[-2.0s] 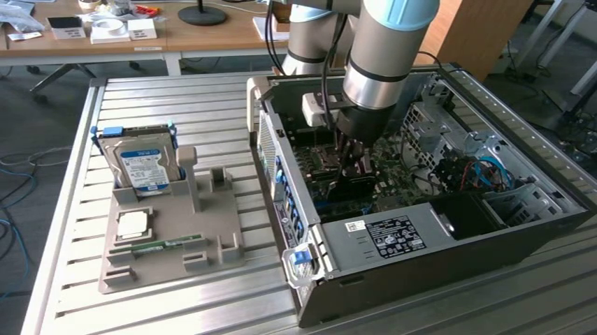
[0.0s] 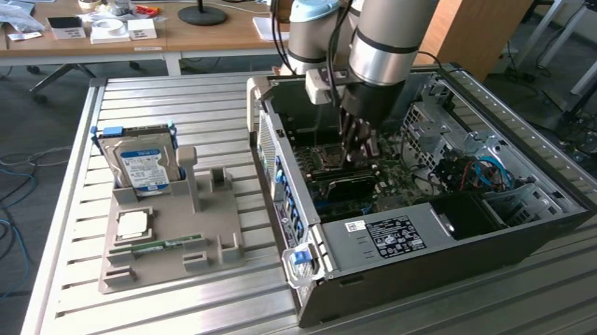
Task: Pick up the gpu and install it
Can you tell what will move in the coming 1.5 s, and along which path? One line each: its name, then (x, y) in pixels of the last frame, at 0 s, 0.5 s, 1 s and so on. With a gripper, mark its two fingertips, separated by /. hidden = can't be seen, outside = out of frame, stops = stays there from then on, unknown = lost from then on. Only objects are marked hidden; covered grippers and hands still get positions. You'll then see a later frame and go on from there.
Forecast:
gripper: (348, 161)/(348, 162) (350, 154)/(350, 155) (352, 149)/(352, 149) (352, 146)/(353, 146)

